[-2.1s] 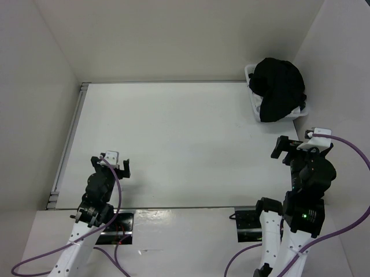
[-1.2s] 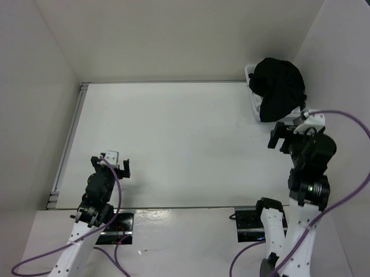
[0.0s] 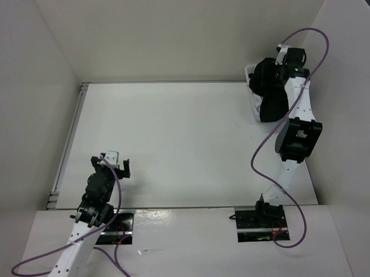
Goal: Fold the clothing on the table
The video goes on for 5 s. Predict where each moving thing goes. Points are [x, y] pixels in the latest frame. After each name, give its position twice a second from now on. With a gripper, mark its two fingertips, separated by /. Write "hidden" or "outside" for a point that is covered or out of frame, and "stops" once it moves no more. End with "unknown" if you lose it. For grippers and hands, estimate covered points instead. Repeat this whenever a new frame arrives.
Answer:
black pleated skirt: [277, 89] [257, 78] [215, 116] [176, 166] [175, 170] stops
robot's left gripper: [108, 156]/[128, 159] [108, 156]/[128, 159] [108, 156]/[128, 159] [108, 156]/[128, 159] [108, 156]/[128, 159] [108, 156]/[128, 159] [106, 149]/[127, 155] [93, 106]/[118, 114] [112, 124]/[129, 137] [141, 149]/[143, 166] [147, 166]/[144, 185]
robot's right gripper: [262, 83]/[280, 82] [261, 70]/[261, 70] [230, 65]/[233, 62] [229, 128]/[246, 122] [255, 127]/[276, 121] [268, 135]/[289, 134] [269, 135]/[289, 136] [270, 135]/[290, 136] [270, 135]/[290, 137] [272, 136]/[292, 138] [276, 136]/[296, 140]

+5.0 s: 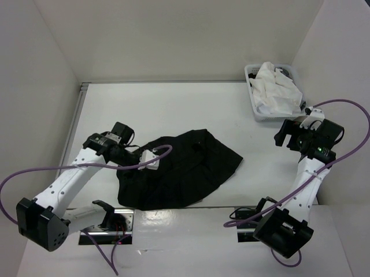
black pleated skirt: [175, 170] [175, 170] [175, 170] [175, 170] [175, 170] [175, 170] [175, 170] [172, 168] [166, 166] [160, 162] [161, 161]
robot's left gripper: [147, 166]/[144, 185] [150, 169]/[147, 187] [152, 168]/[150, 182] [153, 171]/[151, 181] [154, 174]/[152, 184] [154, 177]/[154, 180] [158, 160]/[158, 160] [148, 140]/[148, 140] [132, 127]/[132, 127] [122, 132]/[122, 132] [126, 110]/[126, 110]

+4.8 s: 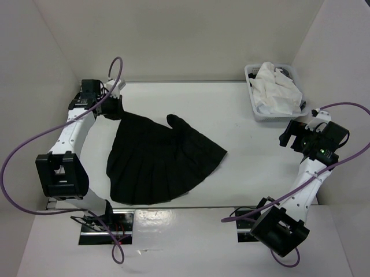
black pleated skirt: [159, 159] [164, 164] [170, 169] [167, 169] [167, 169] [173, 169] [191, 170] [188, 167] stops
robot's left gripper: [125, 116]/[125, 116] [165, 123]/[165, 123] [151, 131]/[151, 131] [121, 132]/[121, 132] [123, 140]/[123, 140] [148, 148]/[148, 148] [180, 143]/[180, 143] [166, 138]/[166, 138] stops
robot's right gripper: [281, 137]/[301, 142] [281, 136]/[302, 142] [282, 136]/[302, 142] [281, 136]/[302, 141] [234, 140]/[248, 135] [217, 141]/[228, 134] [219, 133]/[230, 127] [226, 133]/[236, 131] [221, 127]/[227, 126] [218, 127]/[222, 126] [216, 127]/[220, 126]

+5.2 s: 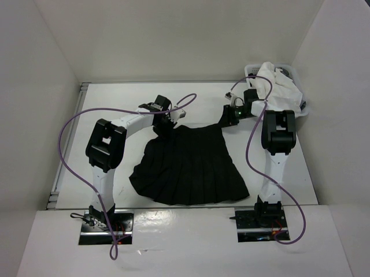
black pleated skirt: [187, 167] [191, 156] [198, 134] [197, 125] [202, 119] [200, 116] [200, 121] [191, 154] [190, 164] [183, 152] [184, 149]
robot's left gripper: [167, 139]/[167, 139] [165, 137]/[165, 137] [156, 103]/[156, 103] [151, 86]/[151, 86] [154, 87]/[154, 87] [156, 81]/[156, 81] [151, 95]/[151, 95] [143, 120]/[143, 120] [153, 126]/[153, 126] [150, 112]/[150, 112] [133, 97]/[147, 104]
robot's right gripper: [216, 127]/[218, 127] [220, 127]/[220, 127] [234, 95]/[234, 95] [249, 89]/[249, 89] [257, 90]/[257, 90] [255, 86]/[255, 86] [255, 93]/[255, 93] [247, 119]/[247, 119] [234, 121]/[234, 121] [222, 112]/[222, 112] [219, 98]/[232, 94]

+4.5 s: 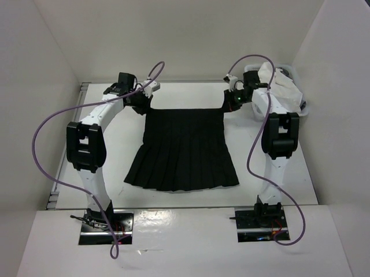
robot's left gripper: [150, 112]/[150, 112] [131, 97]/[146, 104] [138, 102]/[148, 105] [149, 104]/[155, 106] [150, 105]/[160, 108] [131, 55]/[147, 60] [143, 93]/[155, 93] [145, 109]/[155, 110] [152, 108]/[160, 111] [155, 112]/[160, 113] [158, 116]/[158, 116]
robot's right gripper: [221, 112]/[221, 112] [219, 98]/[233, 94] [230, 104]/[245, 100] [236, 112]/[251, 108] [239, 114]/[254, 111] [243, 114]/[258, 111] [245, 119]/[260, 115] [244, 123]/[260, 119] [244, 126]/[259, 122] [244, 125]/[259, 122] [238, 121]/[251, 119]

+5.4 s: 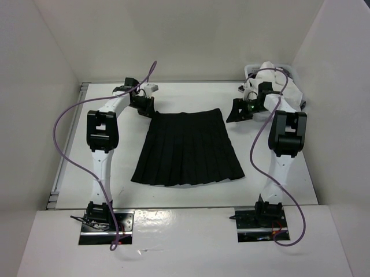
black pleated skirt: [187, 150] [187, 150] [188, 150] [188, 150] [187, 149] [183, 142] [183, 126] [184, 138] [184, 162] [181, 178] [182, 180]
robot's left gripper: [157, 119]/[157, 119] [156, 120]/[156, 120] [156, 120]/[156, 120] [156, 120]/[156, 120] [156, 119]/[156, 119] [153, 106]/[153, 106] [152, 95]/[152, 95] [146, 112]/[146, 112] [143, 138]/[143, 138] [144, 158]/[145, 159] [135, 157]/[139, 167]
robot's right gripper: [227, 121]/[235, 121] [216, 117]/[224, 115] [216, 114]/[222, 113] [216, 112]/[220, 111] [214, 112]/[215, 112] [217, 107]/[217, 107] [221, 84]/[221, 84] [226, 109]/[226, 109] [222, 144]/[222, 144] [221, 171]/[221, 170] [223, 185]/[225, 177]

